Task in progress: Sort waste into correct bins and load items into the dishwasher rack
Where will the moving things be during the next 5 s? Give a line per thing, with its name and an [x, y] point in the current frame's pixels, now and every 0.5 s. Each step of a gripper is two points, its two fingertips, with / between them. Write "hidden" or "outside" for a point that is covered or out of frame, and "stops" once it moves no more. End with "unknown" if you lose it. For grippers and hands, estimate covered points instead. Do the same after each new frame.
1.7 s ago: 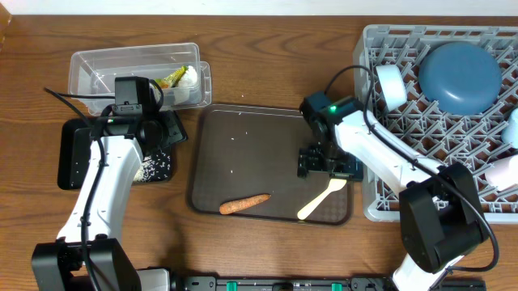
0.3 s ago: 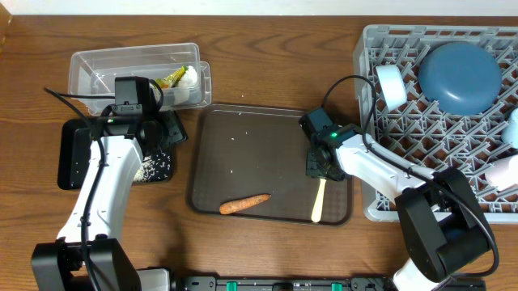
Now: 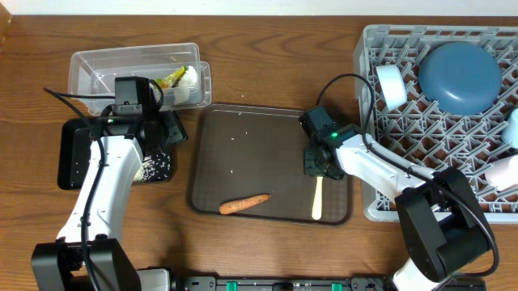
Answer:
pale yellow plastic spoon: [319, 189] [318, 181] [317, 173] [317, 179] [316, 186] [314, 184] [319, 183] [352, 162] [380, 142] [380, 151] [380, 160]
robot's right gripper: [316, 168]/[325, 168] [311, 164]/[320, 164] [311, 152]/[318, 151] [308, 158]/[316, 156] [306, 164]/[312, 162] [301, 162]/[301, 162] [305, 163]/[305, 163] [333, 120]/[333, 120] [385, 112]/[385, 112] [378, 131]/[383, 131] [371, 129]/[390, 130]

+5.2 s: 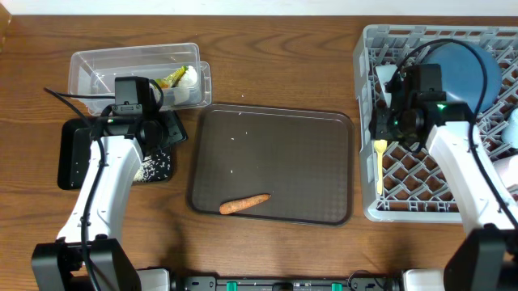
orange carrot: [244, 204] [244, 204] [244, 204] [244, 204] [244, 203] [244, 201] [242, 193] hidden hidden [130, 150] [137, 151]
robot's left gripper: [162, 137]/[183, 128] [186, 140]/[214, 140] [233, 167]/[255, 185] [230, 183]/[249, 205] [228, 187]/[247, 208] [234, 193]/[249, 210] [243, 186]/[249, 193] [233, 177]/[237, 181] [169, 133]/[174, 134] [121, 141]/[126, 139] [120, 143]/[131, 139]
robot's right gripper: [370, 125]/[392, 126] [339, 112]/[365, 107] [336, 114]/[364, 108] stops

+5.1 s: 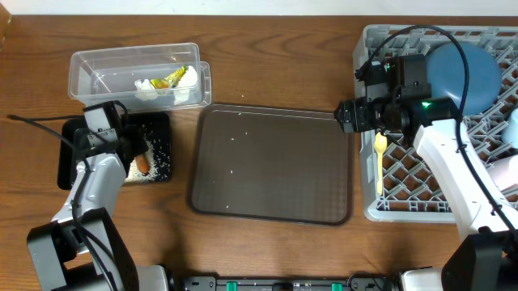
robot's left gripper: [120, 143]/[132, 138] [124, 124]/[146, 117] [135, 165]/[170, 156] [121, 165]/[164, 159] stops
robot's right gripper: [336, 114]/[365, 108] [333, 90]/[366, 83] [373, 106]/[412, 111] [399, 117]/[444, 125] [405, 138]/[450, 151] [404, 142]/[448, 156] [401, 151]/[446, 164] [394, 151]/[440, 155] [392, 158]/[439, 160] [381, 165]/[426, 164] [381, 165]/[426, 164]

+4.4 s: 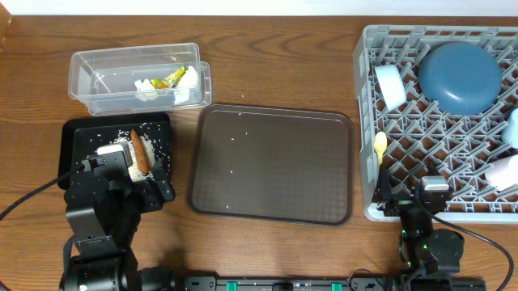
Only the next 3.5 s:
robot's left gripper: [120, 167]/[165, 160] [120, 167]/[165, 160] [120, 167]/[165, 160] [125, 176]/[169, 170] [131, 168]/[173, 164] [126, 170]/[168, 163] stops

